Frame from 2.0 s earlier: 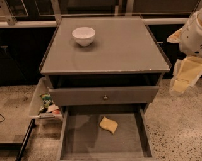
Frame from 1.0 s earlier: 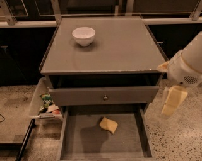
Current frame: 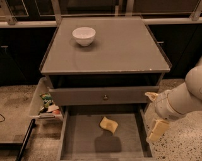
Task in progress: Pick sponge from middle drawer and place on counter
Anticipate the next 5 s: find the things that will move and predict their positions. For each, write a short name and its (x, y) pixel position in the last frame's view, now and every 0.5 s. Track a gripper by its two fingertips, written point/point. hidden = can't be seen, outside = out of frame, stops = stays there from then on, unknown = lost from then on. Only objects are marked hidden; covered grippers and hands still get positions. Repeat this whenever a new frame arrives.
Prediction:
robot gripper: (145, 93)/(148, 141) (142, 98)/(144, 144) (137, 104)/(137, 147) (134, 109)/(131, 148) (130, 112)/(127, 150) (125, 113)/(121, 147) (120, 114)/(115, 145) (116, 114)/(111, 143) (114, 115)/(109, 141) (112, 117)/(107, 138) (111, 118)/(106, 134)

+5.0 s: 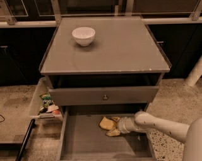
yellow sponge: (109, 125) (108, 125) (110, 126) (114, 127) (119, 126) (122, 124) (122, 123) (123, 118) (125, 106) (128, 88) (129, 84)
robot gripper: (111, 118)/(106, 134) (110, 119)/(107, 132) (112, 120)/(109, 133) (116, 121)/(114, 134) (120, 119)/(119, 133) (122, 117)/(121, 132) (122, 115)/(122, 130) (123, 110)/(124, 127) (125, 96)/(126, 116) (128, 78)/(129, 99) (128, 74)/(129, 94)

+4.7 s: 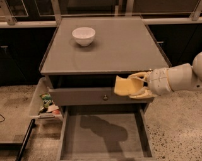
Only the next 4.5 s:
yellow sponge: (129, 86) (129, 83) (124, 73) (119, 61) (115, 52) (114, 47) (120, 47) (124, 47) (125, 47) (125, 47)
robot gripper: (128, 76)/(129, 97) (128, 73)/(129, 93) (124, 63)/(125, 83) (118, 52)/(121, 71) (114, 43)/(117, 61) (114, 38)/(115, 55) (122, 41)/(120, 55) (126, 41)/(123, 54) (128, 41)/(124, 54) (128, 41)/(125, 53)

